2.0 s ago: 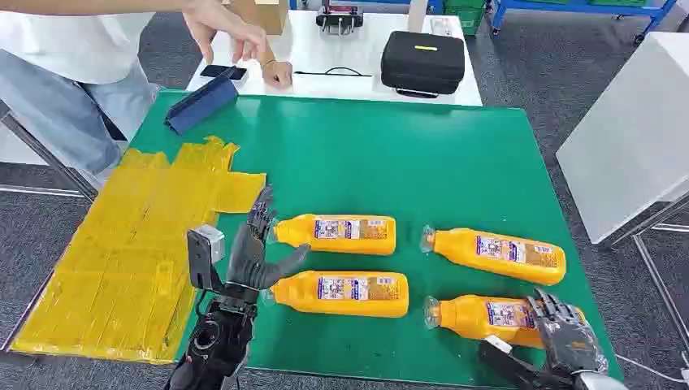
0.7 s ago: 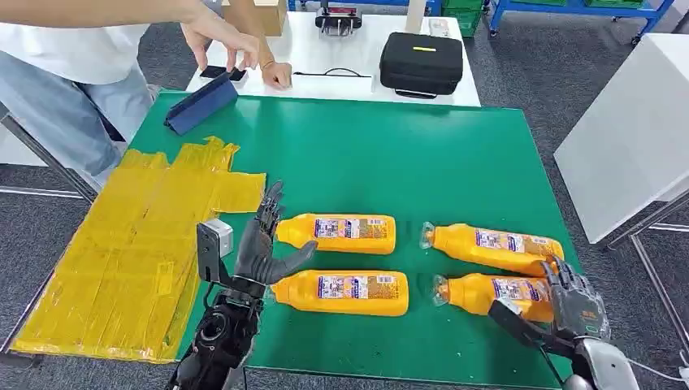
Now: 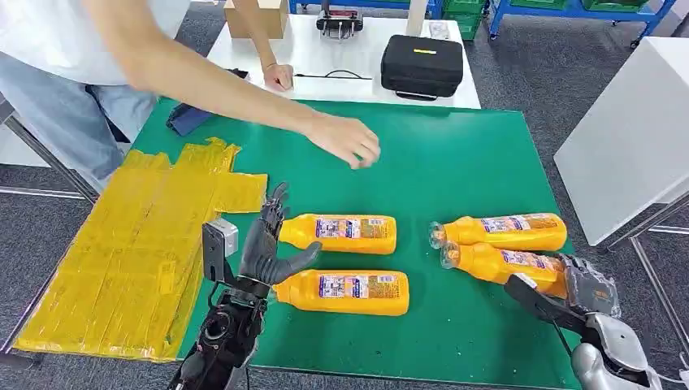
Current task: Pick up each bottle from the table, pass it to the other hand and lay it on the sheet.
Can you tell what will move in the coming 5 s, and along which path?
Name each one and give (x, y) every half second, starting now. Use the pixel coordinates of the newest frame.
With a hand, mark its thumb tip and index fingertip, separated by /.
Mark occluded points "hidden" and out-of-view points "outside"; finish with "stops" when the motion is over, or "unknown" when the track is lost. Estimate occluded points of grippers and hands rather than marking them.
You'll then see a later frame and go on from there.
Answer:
orange detergent bottle: (519, 269) (514, 267) (476, 254) (472, 241) (480, 237) (479, 245) (504, 247) (500, 244) (484, 239) (473, 236) (465, 228)
orange detergent bottle: (502, 232) (501, 234) (476, 231) stops
left robot hand: (321, 245)/(285, 183) (321, 240)/(285, 181) (320, 237)/(284, 180) (319, 236)/(283, 179) (319, 237)/(283, 180) (335, 246)/(307, 182) (342, 248)/(314, 181) (347, 251)/(319, 172) (354, 251)/(326, 160) (374, 269)/(351, 166) (407, 308)/(398, 201)
right robot hand: (535, 296)/(552, 255) (530, 295)/(545, 254) (504, 284)/(515, 239) (490, 276)/(508, 227) (471, 269)/(510, 220) (451, 273)/(494, 208) (453, 253)/(499, 205) (449, 249)/(497, 210) (438, 249)/(488, 211) (430, 247)/(481, 210) (424, 244)/(477, 211)
human hand on the left: (356, 167)/(370, 164) (412, 234)/(426, 239) (405, 231)/(413, 232) (228, 123)/(239, 121) (128, 171)/(123, 178) (105, 172)/(80, 191) (101, 166)/(69, 186) (109, 167)/(79, 188) stops

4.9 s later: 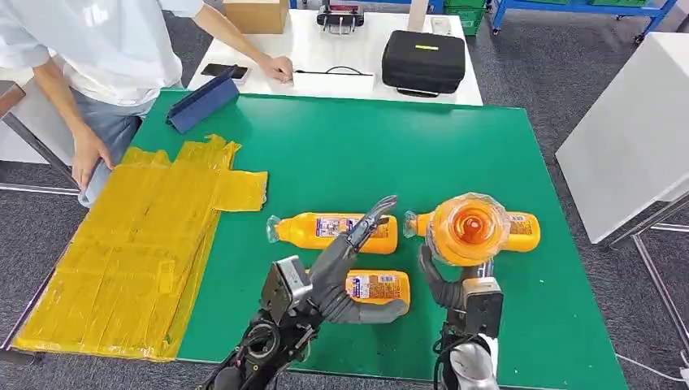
orange detergent bottle: (467, 231) (454, 218) (428, 196) (400, 172) (395, 169) (397, 172) (399, 174) (403, 177) (405, 183) (425, 191) (454, 198)
left robot hand: (406, 306)/(395, 197) (414, 316)/(409, 216) (408, 292)/(396, 201) (399, 261)/(376, 177) (399, 257)/(373, 174) (401, 259)/(376, 176) (402, 262)/(378, 178) (405, 263)/(380, 180) (385, 243)/(354, 173) (356, 225)/(320, 169) (341, 225)/(302, 172)
right robot hand: (424, 246)/(478, 211) (421, 238)/(472, 210) (401, 229)/(447, 203) (376, 220)/(417, 194) (375, 218)/(414, 190) (379, 218)/(418, 188) (383, 219)/(422, 186) (389, 219)/(429, 187) (392, 222)/(434, 189) (405, 225)/(453, 199) (419, 228)/(478, 216)
human hand on the left: (112, 167)/(83, 190) (111, 169)/(82, 192) (111, 169)/(82, 192) (112, 168)/(83, 191) (87, 132)/(67, 152) (55, 88)/(47, 103) (24, 43)/(28, 55) (10, 42)/(15, 51) (17, 24)/(26, 35) (37, 3)/(50, 13) (93, 9)/(107, 18)

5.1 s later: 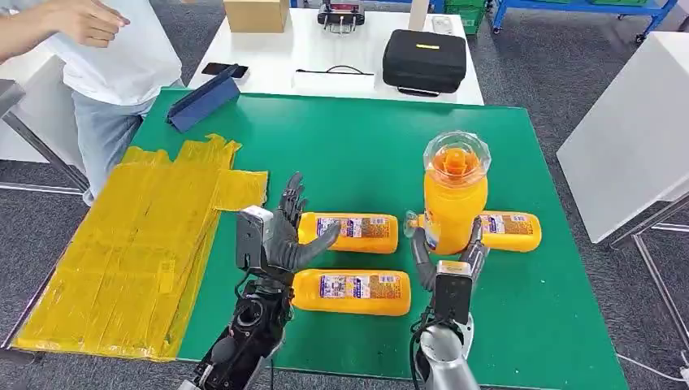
orange detergent bottle: (454, 198) (452, 198) (441, 199) (431, 205) (421, 212) (411, 218) (425, 227) (422, 226) (422, 226) (407, 223) (395, 220)
left robot hand: (339, 224)/(299, 172) (338, 224)/(299, 172) (344, 219)/(304, 156) (366, 232)/(328, 172) (388, 246)/(352, 187) (409, 260)/(377, 203) (427, 279)/(399, 204) (429, 279)/(410, 191) (428, 276)/(412, 186) (421, 270)/(404, 182) (411, 263)/(392, 178)
right robot hand: (418, 229)/(478, 218) (416, 229)/(477, 218) (408, 232)/(466, 220) (411, 242)/(462, 219) (414, 252)/(458, 218) (418, 262)/(454, 217) (426, 265)/(460, 217) (424, 263)/(457, 215) (422, 262)/(455, 213) (408, 258)/(443, 209) (396, 255)/(430, 206)
human hand on the left: (113, 13)/(129, 23) (52, 13)/(58, 32) outside outside outside outside outside outside outside outside outside

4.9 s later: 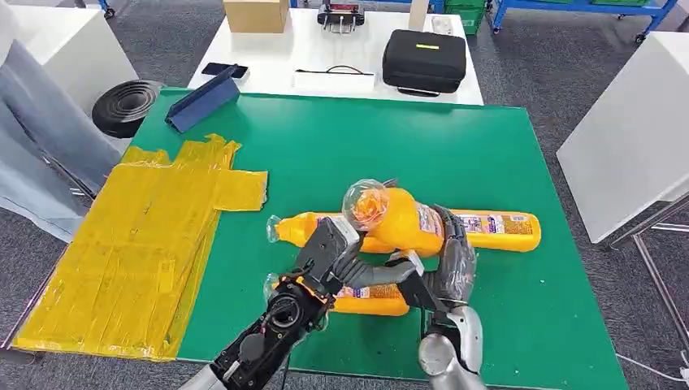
orange detergent bottle: (398, 220) (384, 222) (376, 229) (374, 234) (378, 238) (382, 239) (385, 239) (379, 231) (366, 220) (346, 205) (325, 189)
left robot hand: (415, 266)/(396, 180) (400, 253)/(377, 172) (394, 247)/(367, 171) (393, 246)/(369, 175) (398, 248)/(388, 198) (403, 249)/(399, 209) (406, 249)/(404, 210) (398, 240)/(394, 202) (384, 228)/(377, 190) (366, 211)/(354, 176) (348, 194)/(332, 160)
right robot hand: (399, 254)/(434, 206) (386, 258)/(418, 209) (381, 263)/(409, 215) (379, 267)/(407, 221) (381, 274)/(410, 228) (383, 277)/(418, 228) (385, 278)/(430, 224) (384, 269)/(423, 217) (385, 259)/(418, 212) (384, 257)/(414, 212) (381, 260)/(410, 212)

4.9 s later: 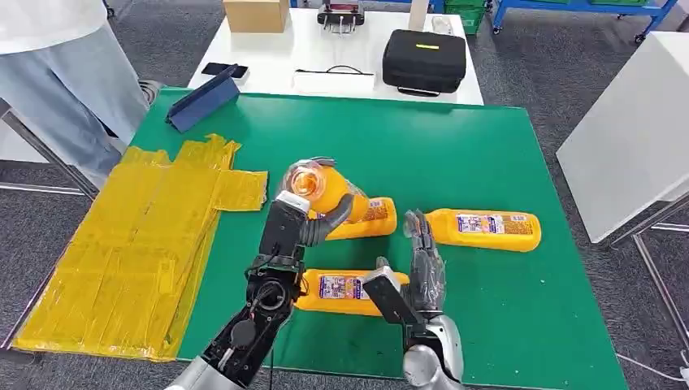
orange detergent bottle: (328, 192) (310, 178) (292, 164) (274, 150) (242, 149) (220, 157) (193, 169) (167, 176) (161, 186) (175, 204) (186, 211)
left robot hand: (351, 196)/(335, 163) (338, 187)/(322, 149) (325, 177)/(308, 135) (312, 168)/(295, 122) (282, 168)/(273, 120) (265, 177)/(261, 132) (242, 190)/(240, 146) (220, 197)/(217, 151) (213, 203)/(209, 157) (223, 214)/(216, 173) (231, 216)/(222, 172)
right robot hand: (381, 260)/(410, 212) (378, 260)/(407, 213) (375, 260)/(404, 214) (372, 260)/(401, 214) (366, 257)/(389, 211) (363, 252)/(383, 206) (361, 250)/(381, 203) (360, 252)/(379, 207) (360, 254)/(380, 209) (364, 256)/(385, 212) (366, 257)/(387, 213)
human hand on the left: outside outside outside outside (24, 108)/(38, 122) (39, 104)/(49, 119) (83, 131)/(80, 153) (101, 170)/(90, 197) (95, 172)/(83, 189) (101, 175)/(90, 191) (96, 180)/(90, 193)
human hand on the right: outside outside outside outside outside (212, 15)/(222, 14) (247, 46)/(258, 46) (269, 65)/(281, 67) stops

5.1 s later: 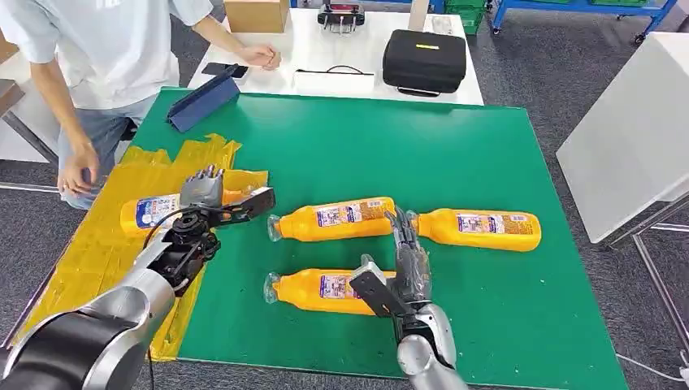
orange detergent bottle: (187, 211) (191, 214) (188, 210) (227, 147) (266, 84) (272, 71) stops
left robot hand: (233, 215)/(222, 169) (270, 180)/(243, 125) (306, 161)/(272, 110) (329, 197)/(301, 139) (352, 233)/(329, 168) (354, 235)/(332, 170) (352, 229)/(329, 166) (349, 222)/(326, 161) (348, 222)/(322, 162) (345, 219)/(316, 161) (337, 211)/(307, 158)
right robot hand: (366, 256)/(386, 212) (366, 255)/(386, 211) (375, 251)/(397, 207) (373, 250)/(408, 201) (372, 249)/(419, 196) (365, 256)/(403, 197) (356, 266)/(381, 200) (347, 275)/(359, 203) (343, 296)/(352, 222) (348, 310)/(354, 245) (360, 317)/(364, 261)
human hand on the left: (94, 181)/(88, 193) (139, 140)/(129, 149) (155, 210)/(141, 224) (209, 158)/(206, 171) (264, 105)/(270, 118) (249, 93)/(259, 103) (217, 91)/(229, 97) (185, 89)/(199, 92) (176, 88)/(190, 86) (174, 88)/(189, 85) (172, 87)/(185, 82)

